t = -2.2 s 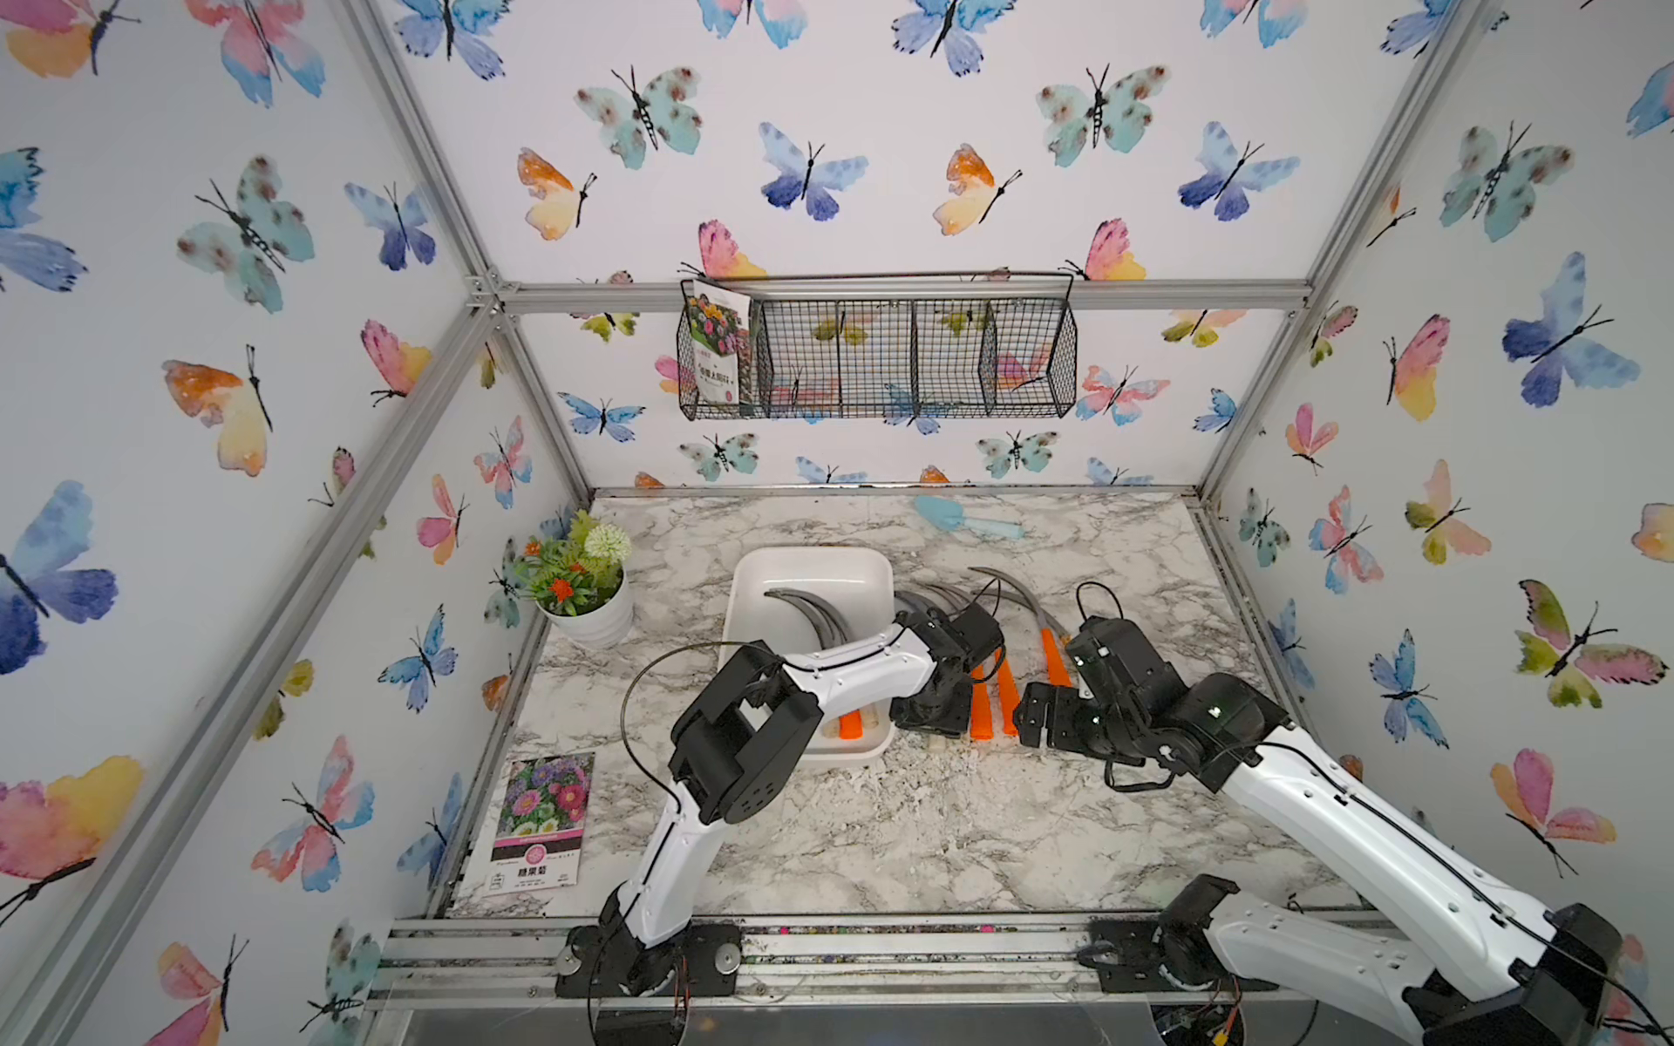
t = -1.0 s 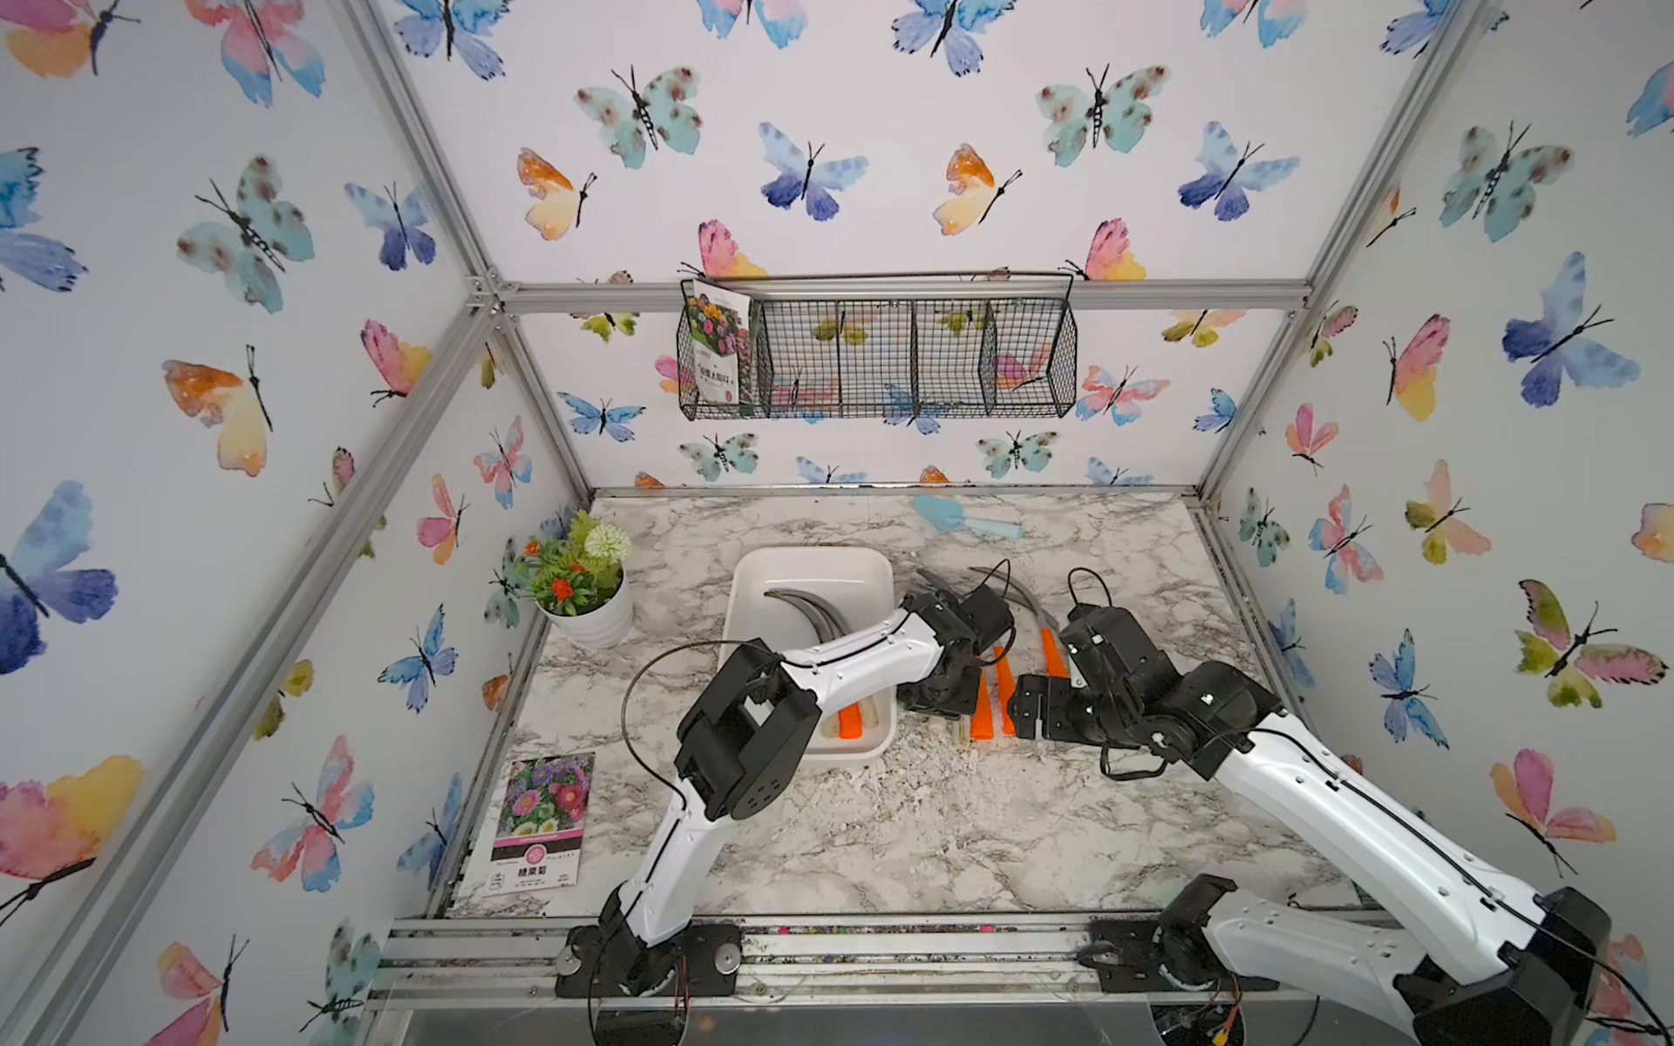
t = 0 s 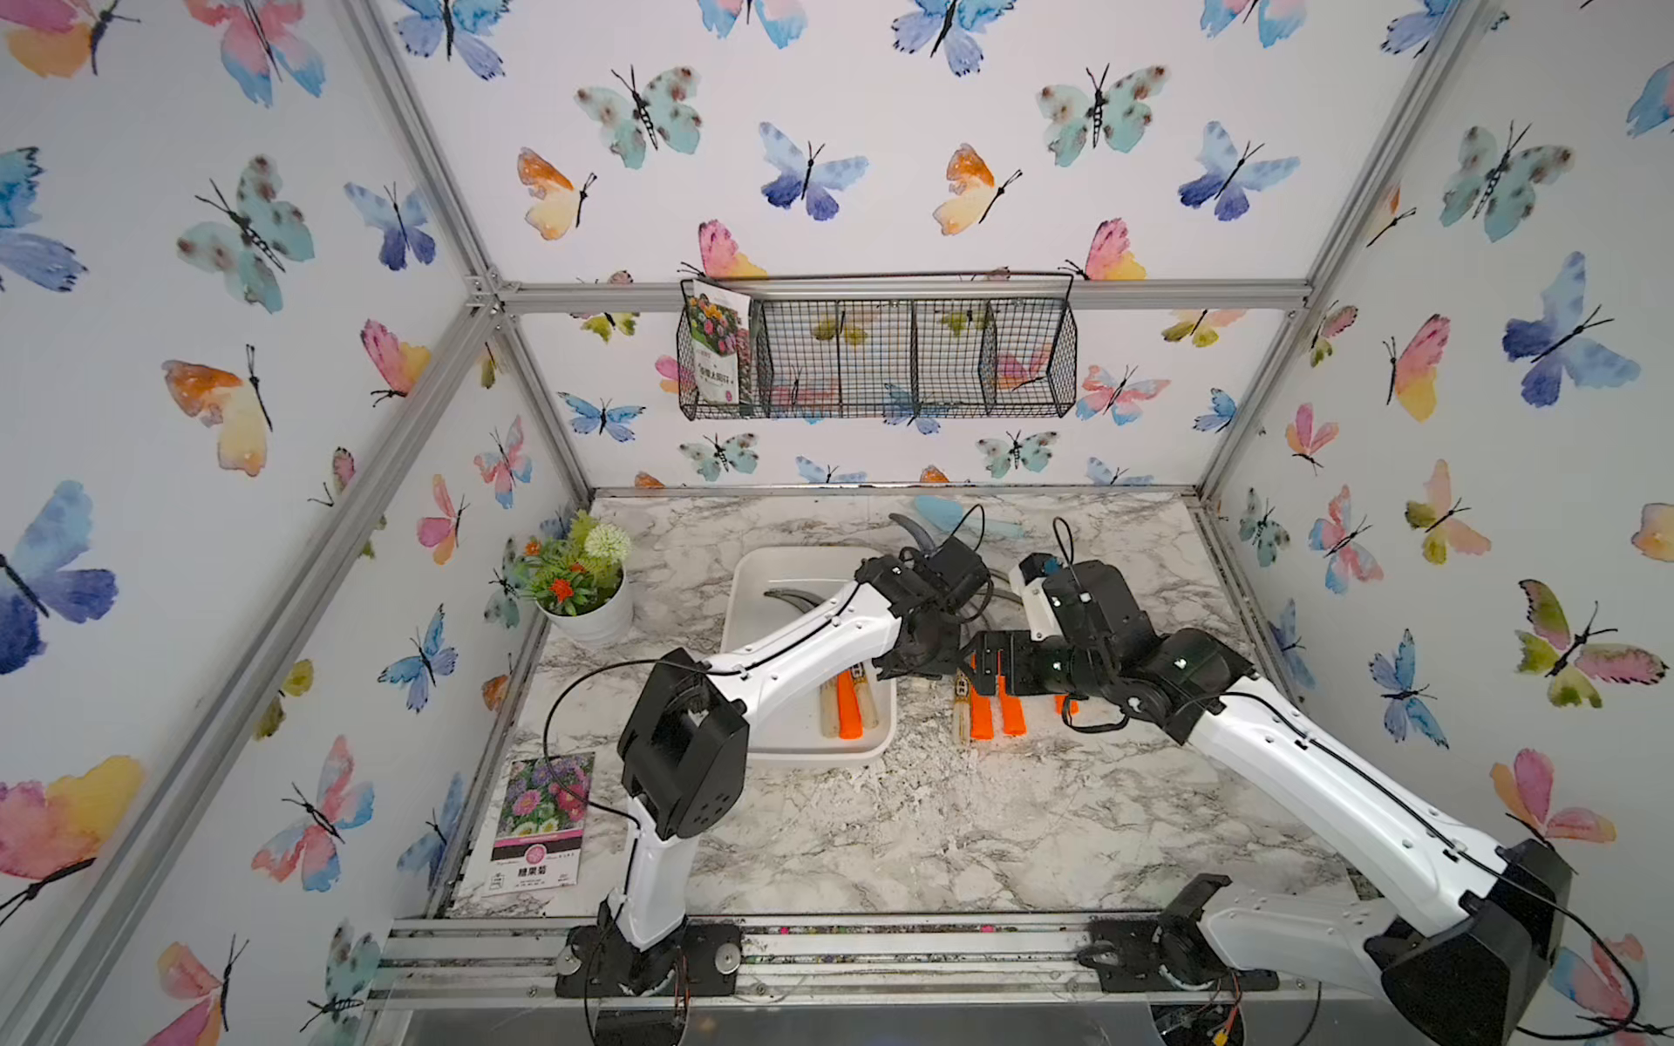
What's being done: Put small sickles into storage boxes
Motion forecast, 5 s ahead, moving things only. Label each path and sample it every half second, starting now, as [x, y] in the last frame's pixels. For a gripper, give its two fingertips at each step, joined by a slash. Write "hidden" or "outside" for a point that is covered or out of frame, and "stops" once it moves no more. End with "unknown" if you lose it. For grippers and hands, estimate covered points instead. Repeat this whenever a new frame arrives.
wooden-handled sickle: [929, 591] [892, 596] [844, 615] [803, 641] [798, 652] [796, 662] stops
robot's left gripper: [914, 662]/[930, 664] [877, 668]/[893, 669] [840, 685]/[857, 685] [802, 709]/[819, 708] [791, 711]/[807, 710] [793, 714]/[823, 713] [785, 687]/[848, 684] [803, 677]/[869, 675] [854, 688]/[914, 703] [883, 715]/[940, 742] [888, 715]/[944, 742]
robot's right gripper: [960, 657]/[1021, 655] [934, 647]/[989, 644] [911, 650]/[963, 644] [878, 658]/[929, 650] [870, 661]/[922, 653] [869, 657]/[920, 650] [878, 656]/[933, 649] [913, 665]/[975, 662] [954, 698]/[1018, 699] [989, 707]/[1038, 711] [1001, 713]/[1032, 715]

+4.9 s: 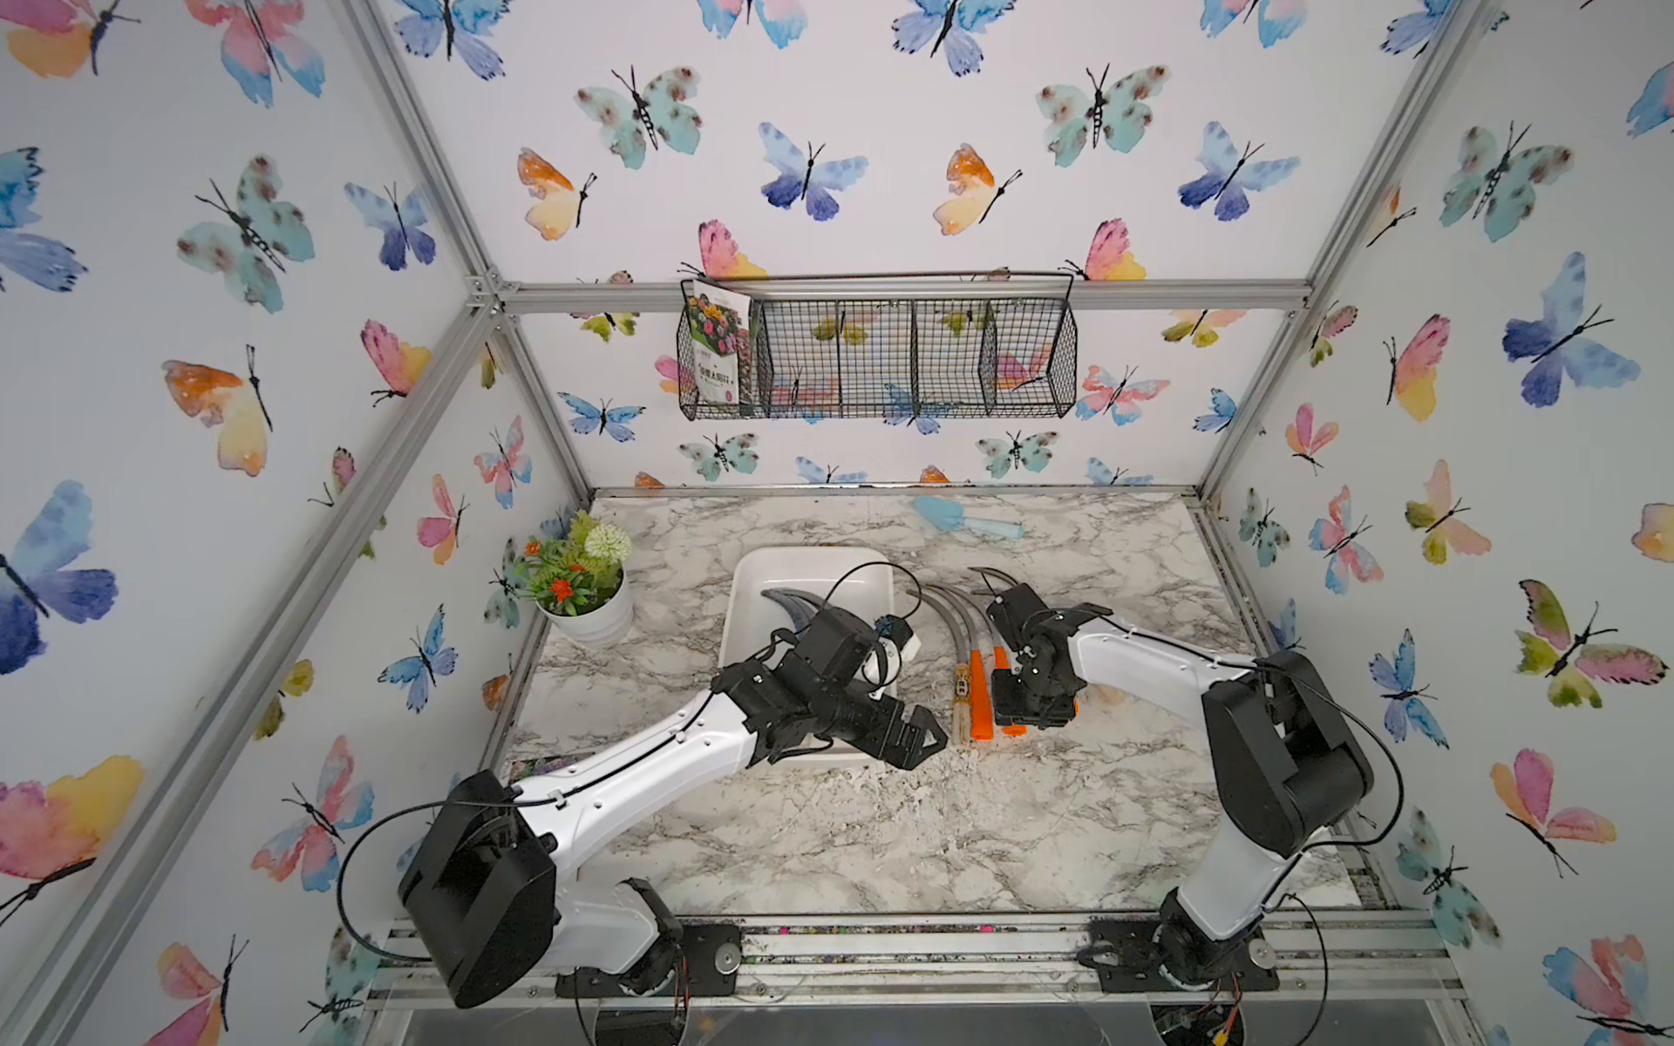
orange-handled sickle: [991, 659] [992, 658] [993, 655] [992, 637] [986, 616] [952, 597] [891, 598] [853, 617] [840, 638] [837, 649] [842, 654]
robot's left gripper: [888, 715]/[944, 742] [888, 714]/[945, 741] [889, 715]/[946, 741] [896, 691]/[954, 719] [884, 685]/[945, 713] [858, 689]/[921, 717] [831, 695]/[896, 720] [792, 689]/[860, 705] [781, 686]/[848, 698] [782, 682]/[850, 692] [788, 671]/[856, 681]
robot's right gripper: [1001, 713]/[1032, 715] [1003, 712]/[1025, 713] [1005, 710]/[1022, 711] [1002, 693]/[1019, 694] [995, 677]/[1011, 677] [962, 663]/[978, 663] [903, 662]/[919, 660] [868, 674]/[884, 671] [855, 686]/[871, 683] [840, 683]/[869, 678] [824, 668]/[884, 657]

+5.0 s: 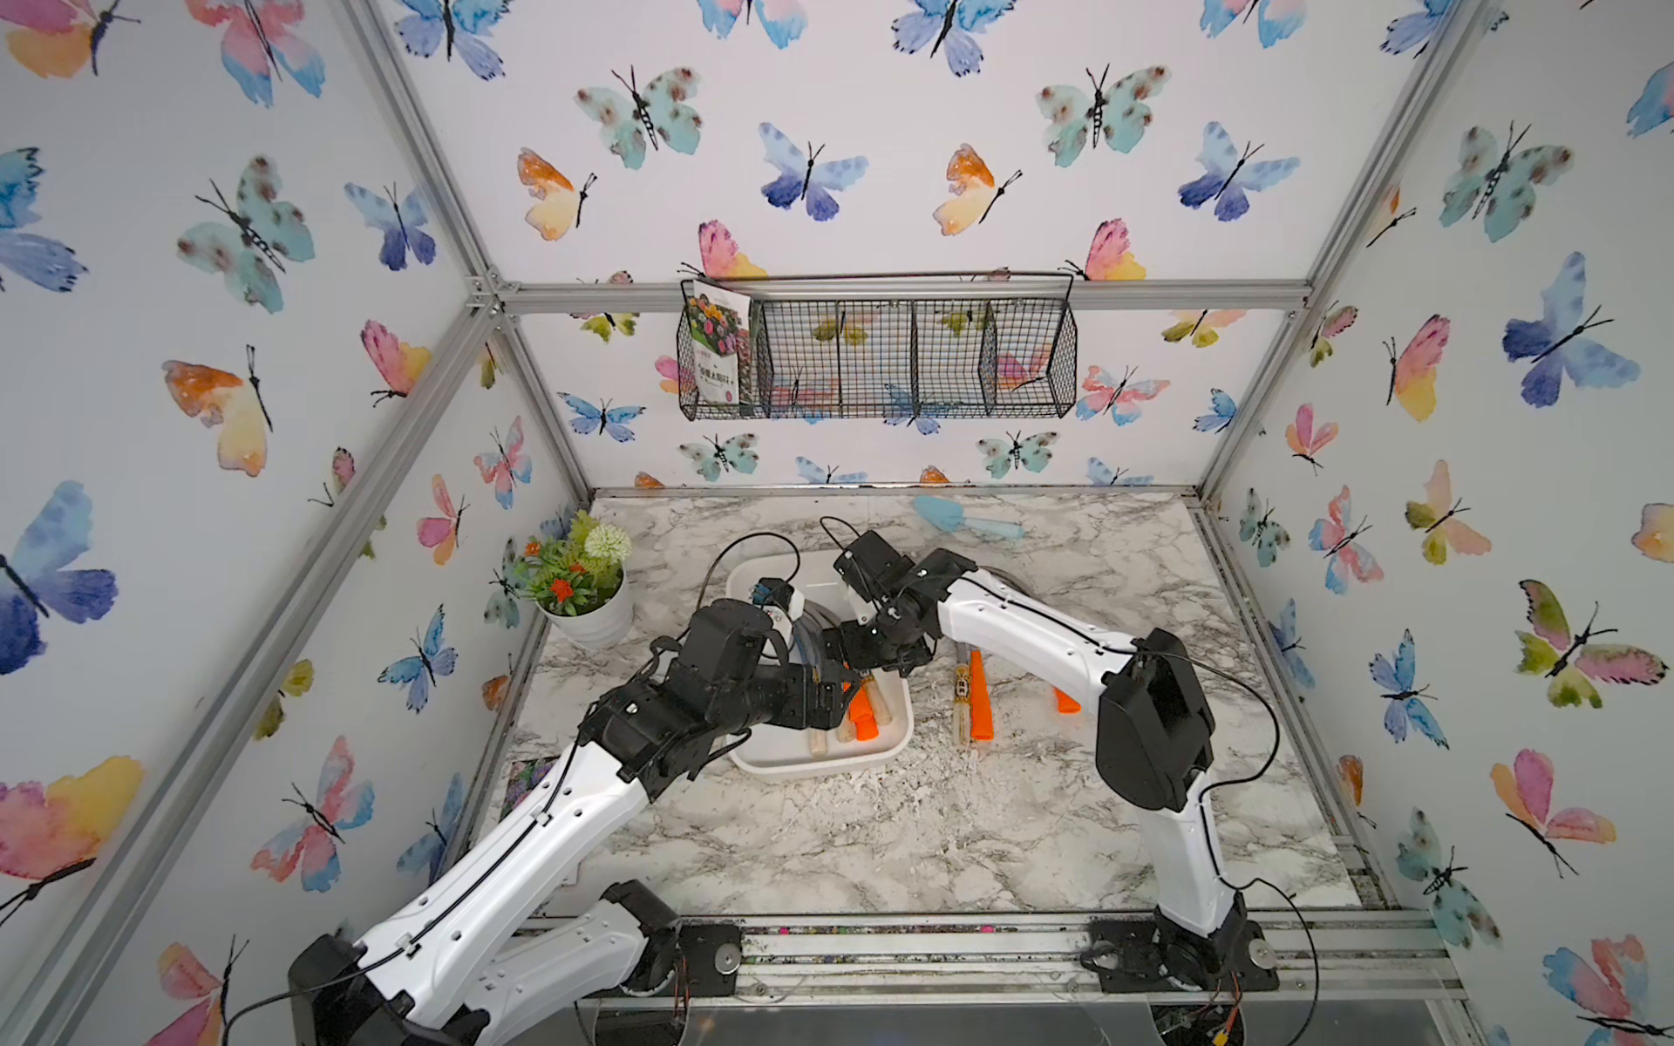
robot's left gripper: [788, 671]/[856, 681] [818, 641]/[887, 646] [859, 643]/[928, 651] [905, 654]/[972, 660] [919, 648]/[985, 651] [913, 646]/[979, 649] [926, 673]/[967, 677] [939, 684]/[968, 689] [933, 692]/[962, 698] [926, 692]/[952, 699] [932, 693]/[946, 697]
robot's right gripper: [824, 668]/[884, 657] [868, 658]/[931, 651] [927, 679]/[991, 679] [972, 688]/[1039, 695] [999, 730]/[1065, 740] [997, 719]/[1062, 732] [1013, 705]/[1078, 724] [1029, 719]/[1094, 742] [1038, 726]/[1105, 749] [1047, 729]/[1113, 755] [1049, 732]/[1116, 758]

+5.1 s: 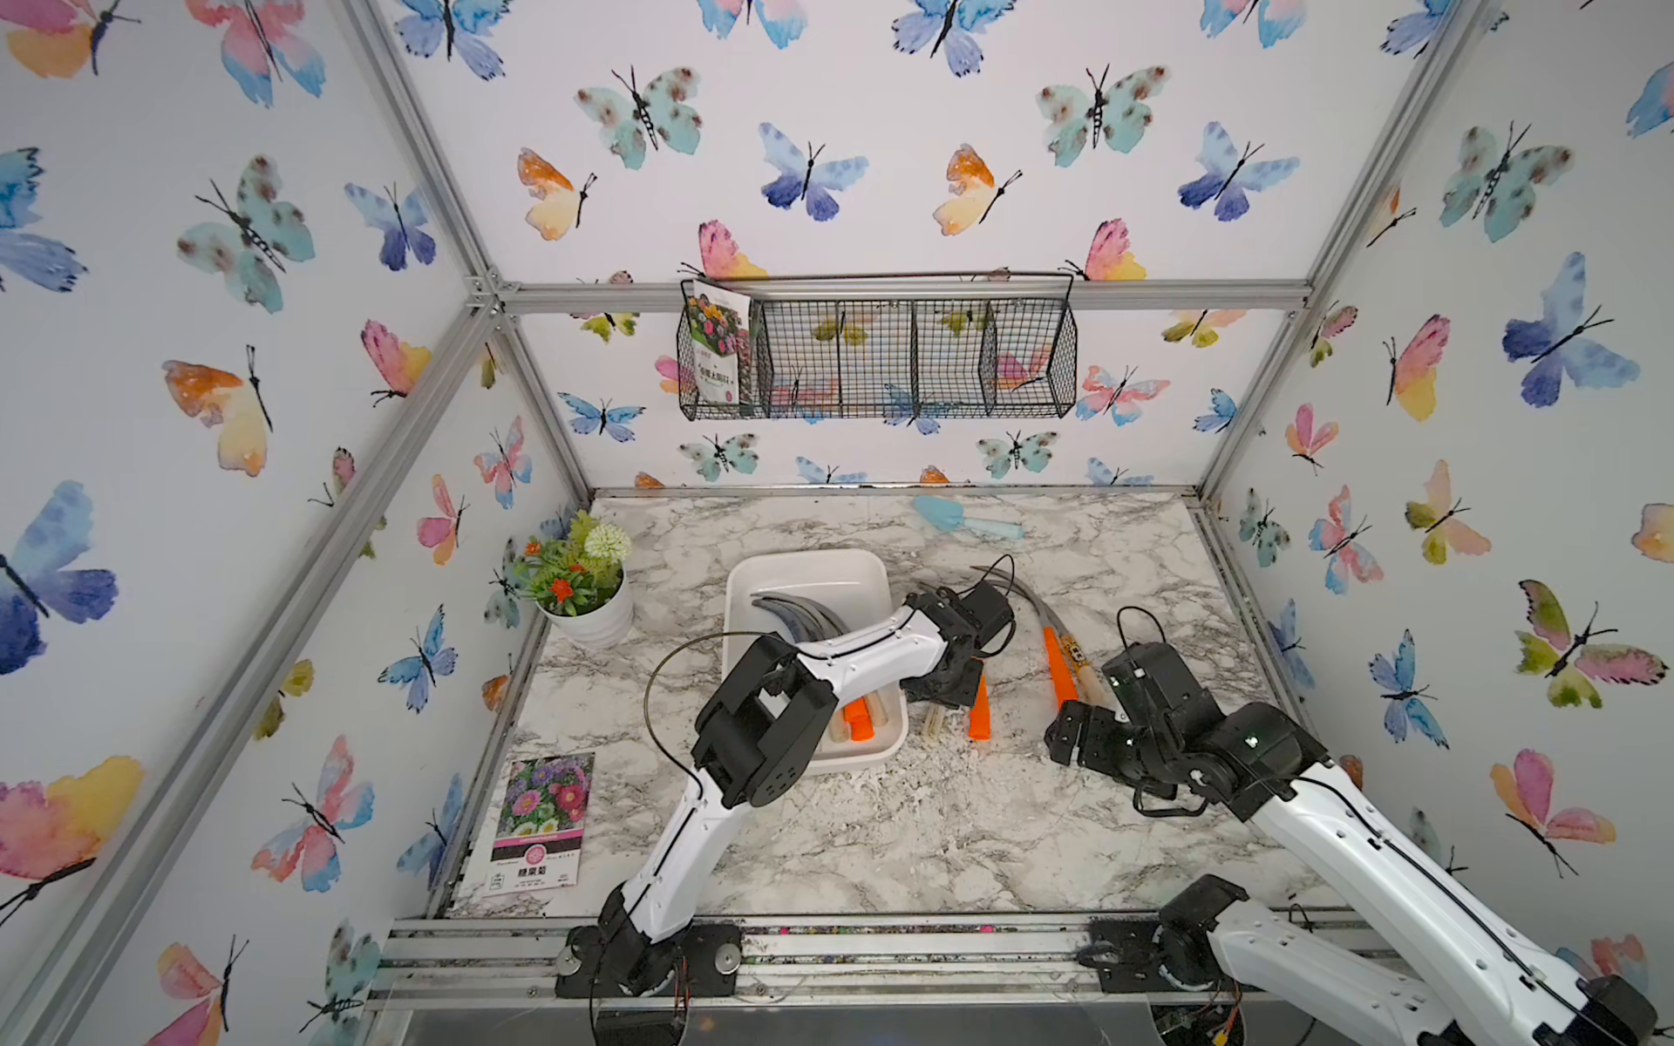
wooden-handled sickle: [942, 654] [944, 641] [939, 623] [914, 621] [875, 629] [814, 640] [770, 650] [767, 656] [777, 662] [786, 672] [787, 676]
robot's left gripper: [934, 691]/[948, 695] [937, 678]/[951, 681] [934, 660]/[950, 663] [908, 666]/[924, 668] [869, 675]/[885, 677] [818, 679]/[835, 678] [769, 688]/[784, 685] [770, 695]/[785, 693] [776, 695]/[791, 695] [779, 709]/[806, 712] [773, 665]/[832, 669]
robot's right gripper: [1049, 732]/[1116, 758] [1042, 728]/[1109, 751] [1032, 722]/[1098, 743] [1007, 705]/[1068, 722] [975, 684]/[1032, 697] [949, 677]/[1005, 686] [913, 666]/[967, 671] [903, 670]/[957, 675] [904, 672]/[958, 676] [904, 672]/[959, 675] [912, 667]/[971, 670]

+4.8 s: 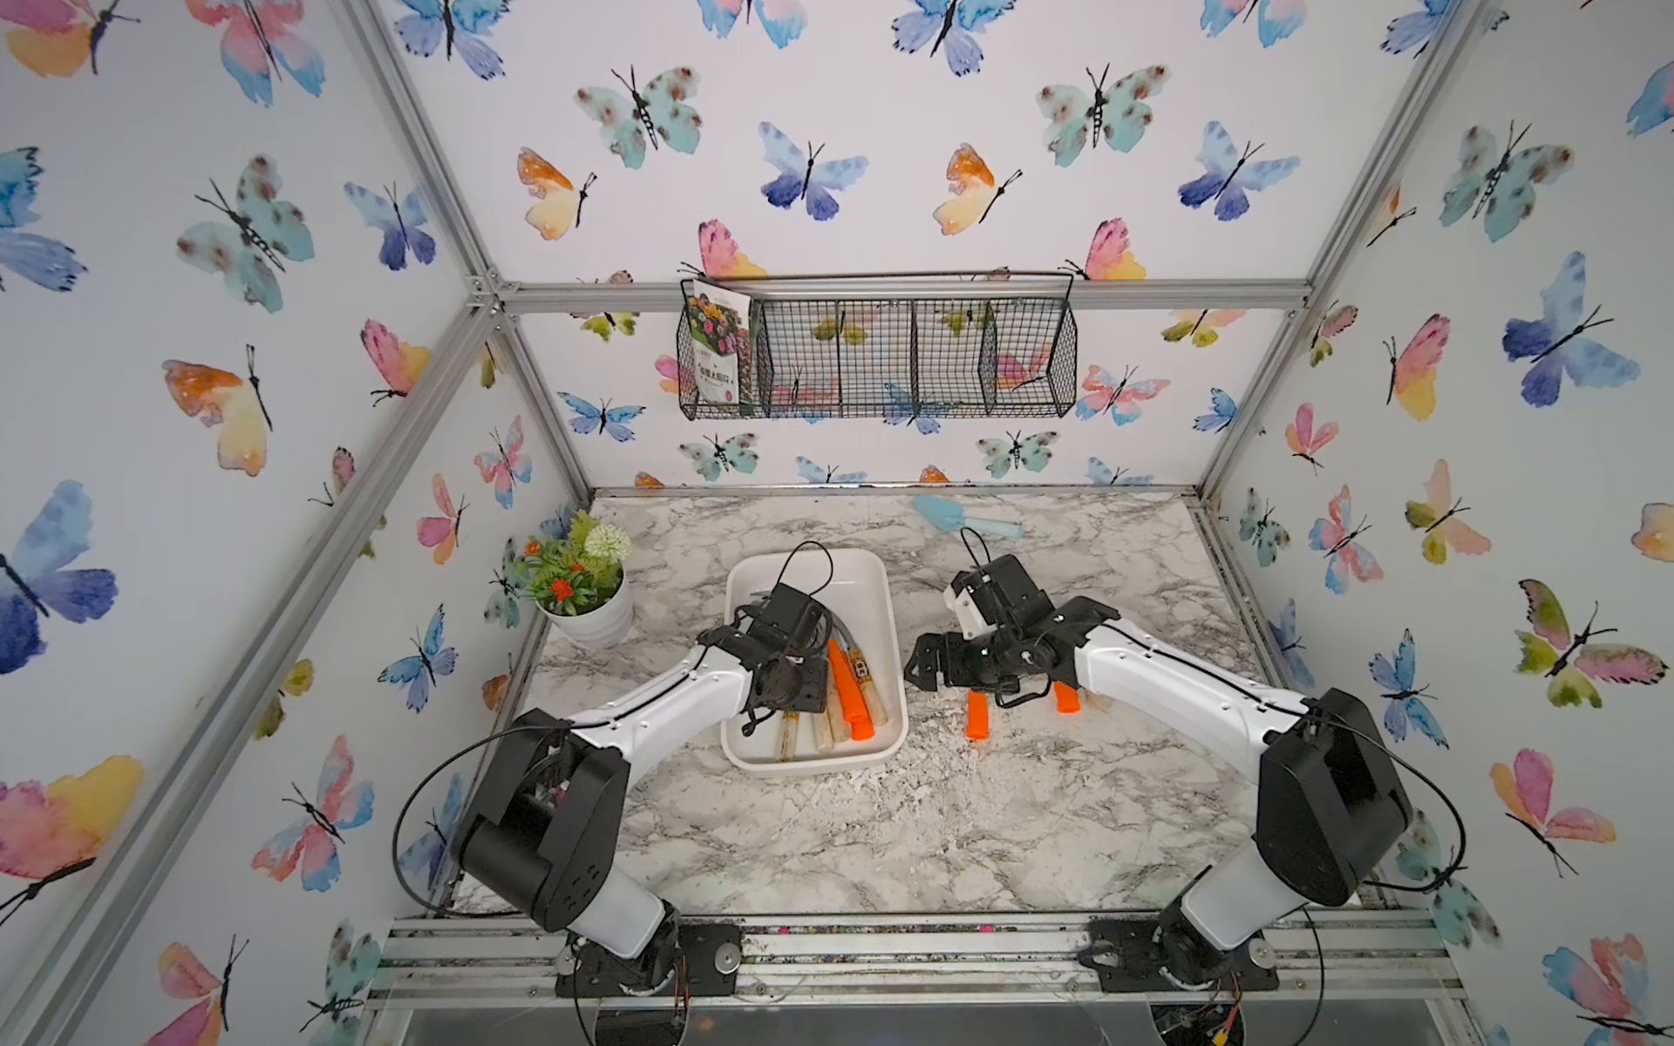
orange-handled sickle: [970, 664] [970, 664] [970, 664] [970, 664] [963, 664] [973, 659] [973, 635] [955, 615] [876, 632] [850, 646] [841, 653]
robot's left gripper: [775, 688]/[820, 691] [776, 658]/[844, 664] [813, 677]/[873, 692] [820, 678]/[877, 695] [823, 678]/[880, 694] [825, 676]/[882, 691] [829, 665]/[886, 679] [820, 662]/[880, 676] [797, 660]/[860, 675] [765, 677]/[830, 691] [760, 676]/[826, 689]
robot's right gripper: [907, 670]/[963, 674] [925, 679]/[987, 682] [949, 709]/[991, 711] [962, 722]/[990, 723] [969, 722]/[987, 722] [983, 719]/[1001, 719] [994, 711]/[1012, 711] [971, 671]/[989, 670] [894, 689]/[912, 685] [863, 697]/[881, 692] [855, 712]/[876, 707]

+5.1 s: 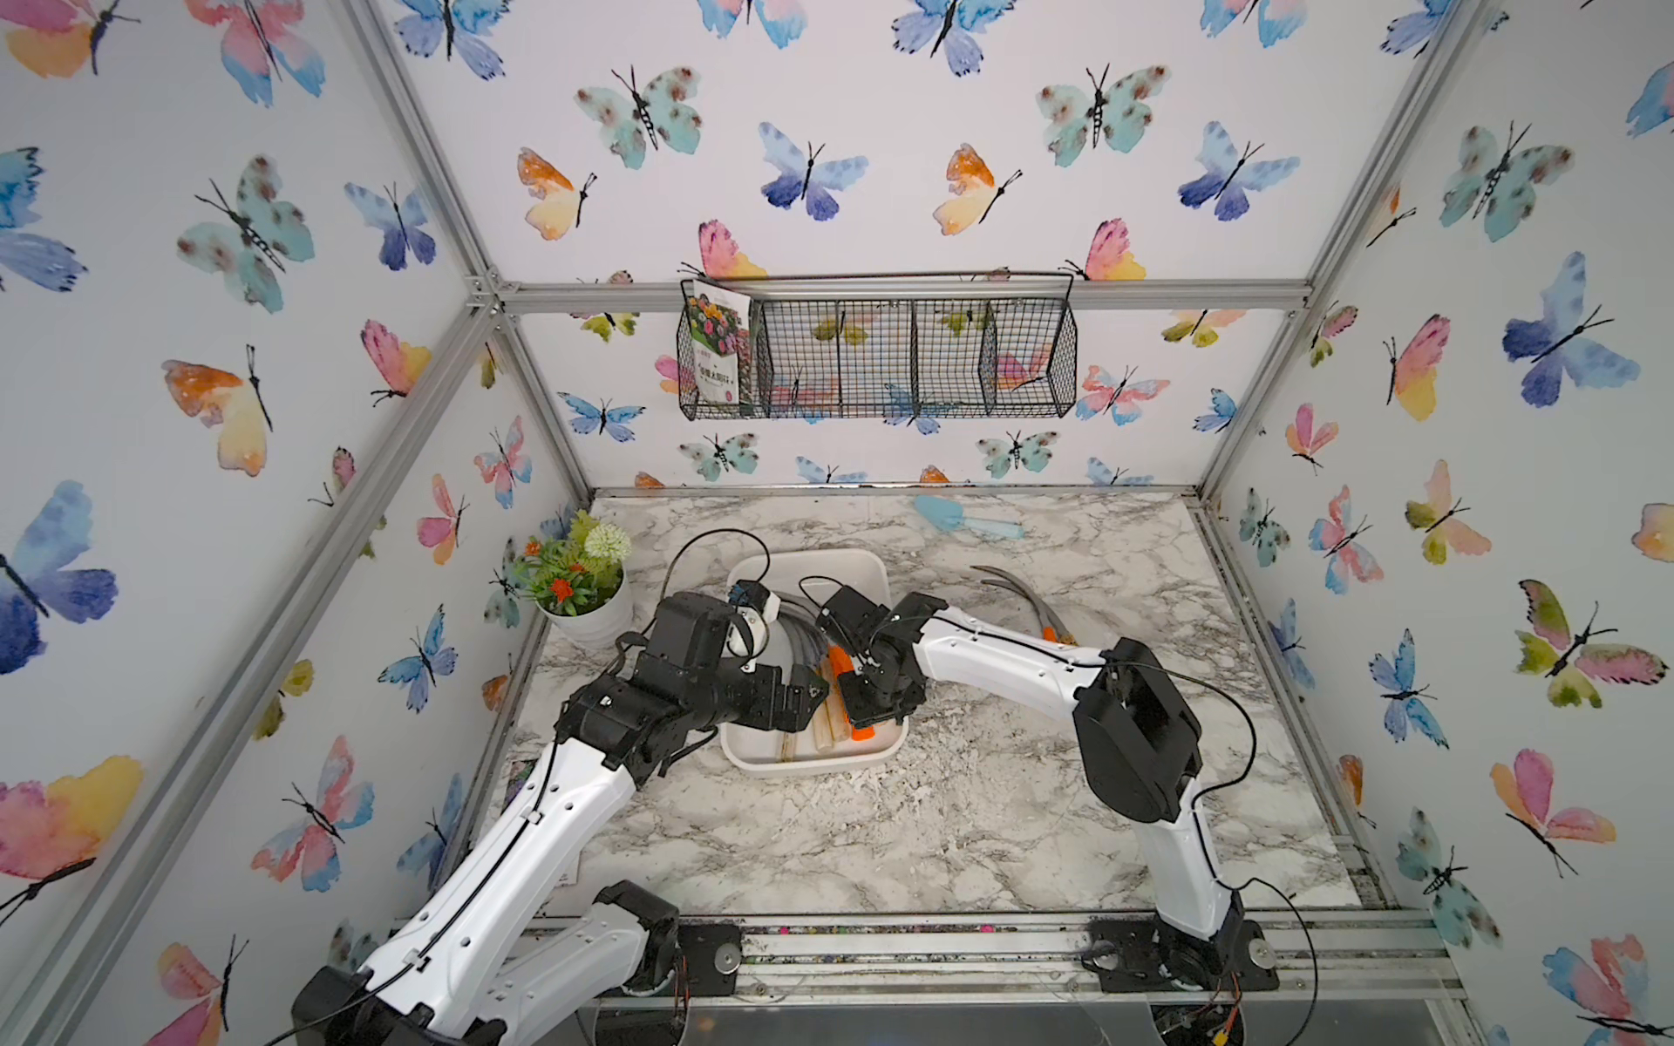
robot's left gripper: [760, 675]/[825, 688] [764, 665]/[830, 677] [784, 652]/[847, 664] [810, 641]/[869, 652] [849, 643]/[905, 657] [900, 656]/[956, 674] [927, 655]/[982, 674] [926, 656]/[981, 676] [924, 660]/[978, 681] [921, 661]/[975, 682] [907, 658]/[963, 681]
robot's right gripper: [853, 714]/[878, 707] [829, 705]/[888, 689] [846, 680]/[909, 668] [902, 669]/[965, 664] [961, 664]/[1023, 667] [1010, 671]/[1072, 678] [1037, 681]/[1076, 685] [1046, 695]/[1075, 698] [1051, 693]/[1068, 695] [1050, 681]/[1067, 683] [1049, 670]/[1066, 672]

